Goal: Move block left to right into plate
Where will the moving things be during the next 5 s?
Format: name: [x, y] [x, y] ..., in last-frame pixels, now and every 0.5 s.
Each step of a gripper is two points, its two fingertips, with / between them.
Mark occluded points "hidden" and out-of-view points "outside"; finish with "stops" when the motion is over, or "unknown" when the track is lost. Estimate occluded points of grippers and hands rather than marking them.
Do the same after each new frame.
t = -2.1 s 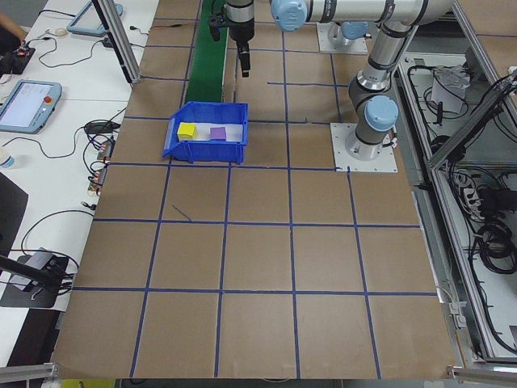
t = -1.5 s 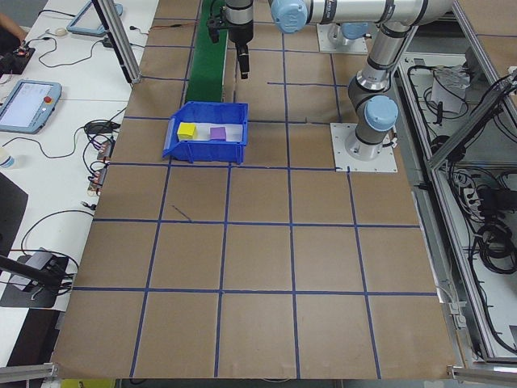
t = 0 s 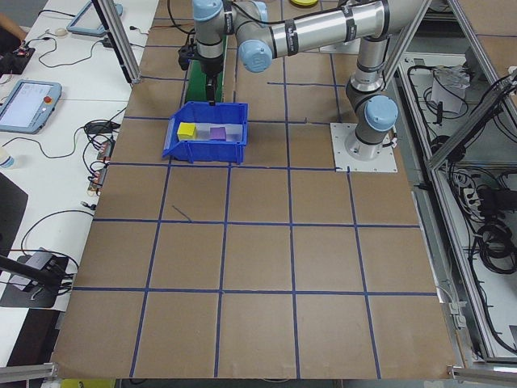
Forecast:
purple block: [218, 134] [218, 134] [218, 134] [218, 134] [217, 133] [209, 115] [201, 97] [196, 84] [197, 85] stops
robot's left gripper: [212, 104]/[215, 87] [208, 121]/[211, 105] [212, 132]/[214, 116] [219, 139]/[220, 127] [221, 139]/[221, 133] [205, 116]/[206, 110] [202, 91]/[203, 85] [200, 89]/[201, 81] [202, 94]/[202, 77] [195, 87]/[196, 70] [184, 105]/[184, 88]

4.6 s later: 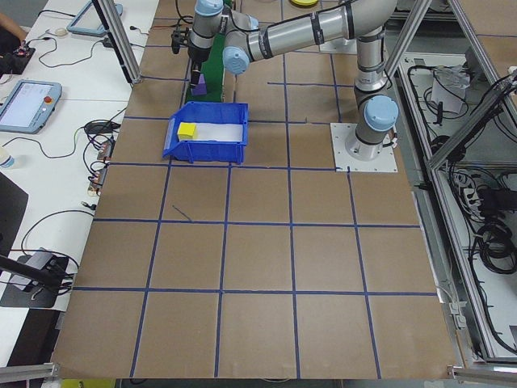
purple block: [199, 85] [200, 80] [200, 76] hidden hidden hidden [203, 58] hidden hidden hidden hidden
yellow block: [187, 132] [187, 132] [187, 132] [187, 132] [186, 122] [184, 111] [187, 99] [198, 84] [202, 80] [204, 80] [205, 76]
robot's left gripper: [192, 86]/[193, 70] [183, 110]/[183, 93] [182, 127]/[184, 111] [182, 135]/[185, 118] [184, 137]/[186, 129] [178, 124]/[180, 116] [183, 98]/[185, 90] [196, 84]/[198, 76] [201, 85]/[204, 70] [200, 75]/[203, 61] [226, 72]/[226, 57]
robot's right gripper: outside outside outside [215, 5]/outside [212, 13]/[213, 9] [211, 16]/[212, 14] stops

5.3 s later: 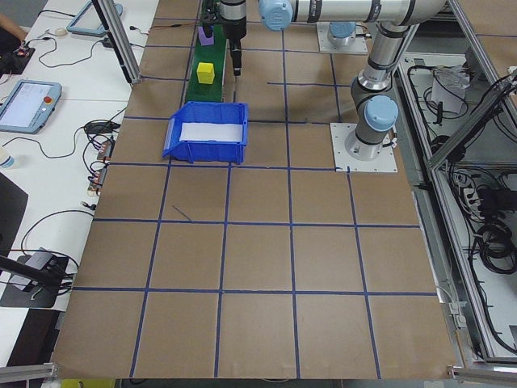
purple block: [206, 36] [207, 31] [208, 27] [208, 23] [209, 19] [209, 15] [209, 13] hidden hidden hidden hidden
yellow block: [205, 73] [206, 68] [207, 63] [207, 58] [208, 54] [209, 49] [209, 45] [210, 41] [211, 37] [212, 33] [212, 29]
robot's right gripper: [208, 17]/[209, 16] [208, 18]/[210, 17] [209, 19]/[210, 17] [209, 19]/[211, 18] [210, 21]/[212, 20] [208, 17]/[208, 16] outside outside outside outside outside

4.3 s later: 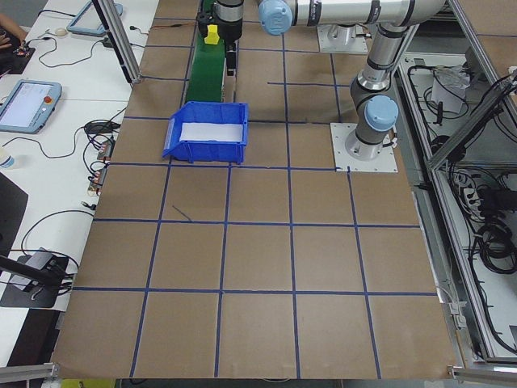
yellow block: [212, 34] [212, 30] [212, 26] [212, 23] hidden hidden hidden hidden hidden hidden hidden
robot's right gripper: outside outside outside outside outside [208, 5]/[211, 3] [210, 11]/[212, 10] [210, 14]/[211, 13] outside outside outside

